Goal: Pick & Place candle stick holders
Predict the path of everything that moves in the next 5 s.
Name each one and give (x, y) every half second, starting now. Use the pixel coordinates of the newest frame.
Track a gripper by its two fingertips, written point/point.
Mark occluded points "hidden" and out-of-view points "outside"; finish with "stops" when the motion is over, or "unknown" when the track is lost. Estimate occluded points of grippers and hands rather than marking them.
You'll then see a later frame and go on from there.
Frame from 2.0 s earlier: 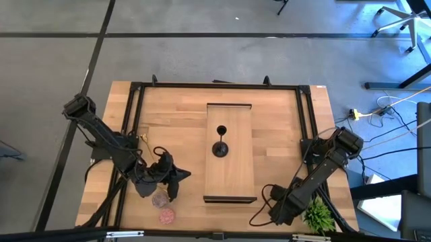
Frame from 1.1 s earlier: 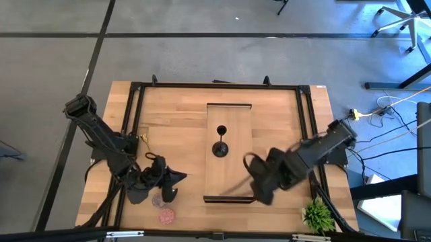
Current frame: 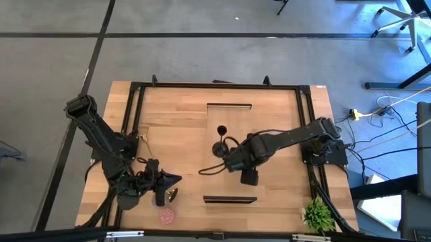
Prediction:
robot's left gripper: (182, 179)/(182, 179) (180, 181)/(180, 181) (180, 181)/(180, 181) (180, 181)/(180, 181) (180, 180)/(180, 180) (180, 180)/(180, 180) (180, 180)/(180, 180) (180, 180)/(180, 180) (180, 180)/(180, 180) (180, 177)/(180, 177) (185, 169)/(185, 169)
robot's right gripper: (249, 168)/(251, 154) (245, 167)/(248, 152) (247, 169)/(249, 151) (246, 163)/(248, 146) (245, 161)/(248, 144) (245, 162)/(248, 144) (239, 159)/(242, 141) (239, 160)/(242, 141) (249, 158)/(254, 140) (263, 193)/(266, 173) (272, 204)/(274, 199)

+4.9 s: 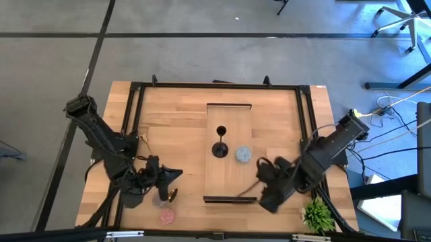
robot's left gripper: (183, 172)/(183, 172) (192, 160)/(192, 160) (192, 159)/(192, 159) (193, 159)/(193, 159) (192, 148)/(192, 148) (191, 132)/(191, 132) (192, 128)/(192, 128) (193, 128)/(193, 128) (193, 129)/(193, 129) (193, 128)/(193, 128) (192, 126)/(192, 126)
robot's right gripper: (264, 194)/(267, 185) (267, 220)/(267, 219) (255, 175)/(255, 175) (239, 179)/(239, 179) (247, 186)/(247, 186) (254, 173)/(254, 173) (251, 168)/(251, 168) (246, 164)/(246, 164) (246, 158)/(246, 158) (251, 156)/(251, 156) (260, 154)/(260, 154)

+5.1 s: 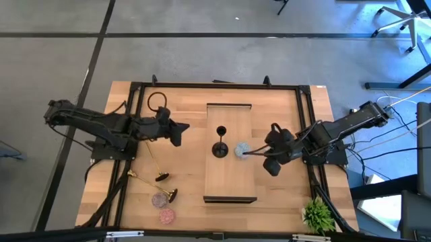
gold candlestick holder: (154, 159) (154, 159) (154, 159) (154, 159) (154, 159) (155, 159) (162, 155) (164, 155) (166, 154) (173, 128) (175, 97)
robot's left gripper: (189, 126)/(189, 126) (163, 143)/(163, 143) (154, 148)/(154, 148) (155, 158)/(159, 159) (152, 161)/(160, 161) (155, 163)/(163, 162) (160, 160)/(166, 160) (165, 159)/(167, 159) (168, 157)/(169, 157) (178, 133)/(178, 133) (180, 97)/(180, 97)
robot's right gripper: (264, 155)/(264, 155) (278, 160)/(278, 160) (276, 159)/(276, 159) (274, 151)/(275, 151) stops

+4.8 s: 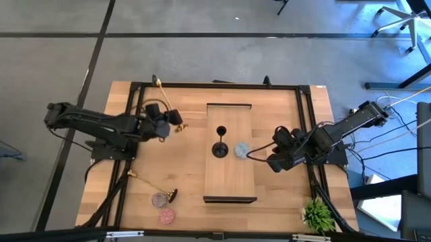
gold candlestick holder: (170, 107) (182, 83) (198, 93) (204, 98) (210, 101) (214, 102) stops
robot's left gripper: (176, 109)/(177, 109) (187, 83)/(188, 83) (205, 100)/(205, 100) (210, 103)/(210, 103) (216, 109)/(216, 109) (219, 107)/(219, 107) stops
robot's right gripper: (273, 150)/(273, 150) (273, 150)/(273, 150) (273, 142)/(273, 142) (278, 135)/(279, 135) stops

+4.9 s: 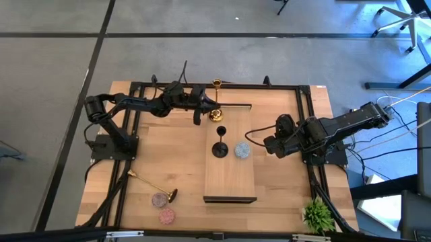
robot's left gripper: (221, 106)/(221, 107) (221, 106)/(221, 108) (222, 107)/(221, 112) (220, 101)/(219, 111) (203, 90)/(204, 97) (193, 113)/(194, 119) (195, 139)/(196, 143) (185, 170)/(189, 173) (166, 195)/(171, 200) (156, 181)/(161, 185) (155, 198)/(157, 201)

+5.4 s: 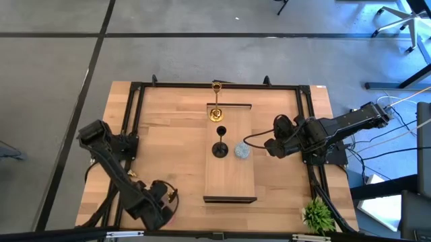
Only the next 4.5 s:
robot's left gripper: (155, 201)/(158, 204) (159, 195)/(163, 200) (151, 192)/(161, 201) (156, 193)/(166, 202) (153, 191)/(164, 201) (150, 194)/(164, 206) (156, 194)/(168, 206) (161, 197)/(172, 211) (163, 196)/(173, 211) (158, 200)/(173, 208)

